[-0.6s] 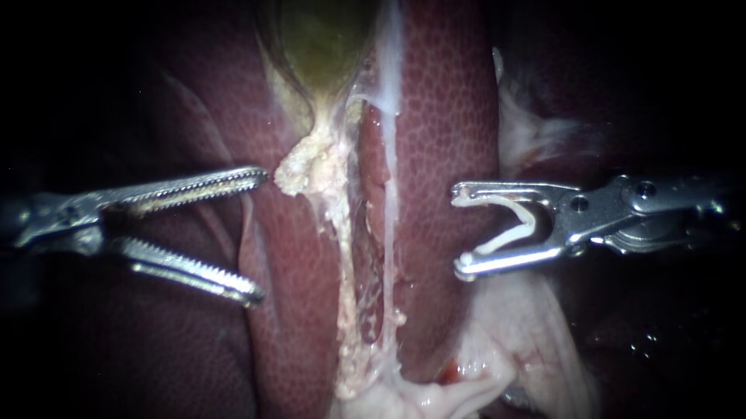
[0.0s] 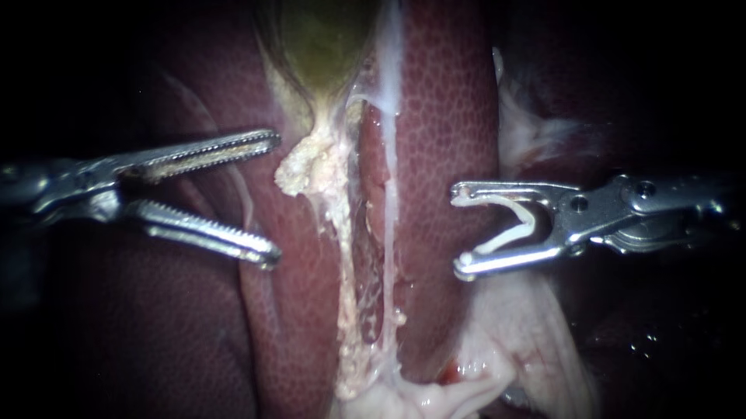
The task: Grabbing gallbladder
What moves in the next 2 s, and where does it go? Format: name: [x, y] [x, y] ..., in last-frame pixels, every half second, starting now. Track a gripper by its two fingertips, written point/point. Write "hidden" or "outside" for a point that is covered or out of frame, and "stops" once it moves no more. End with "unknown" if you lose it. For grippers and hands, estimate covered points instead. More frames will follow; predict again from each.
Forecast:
left gripper: [277, 140]/[277, 261] [301, 154]/[301, 218] [324, 169]/[325, 176] [292, 150]/[293, 158] [259, 131]/[260, 140]

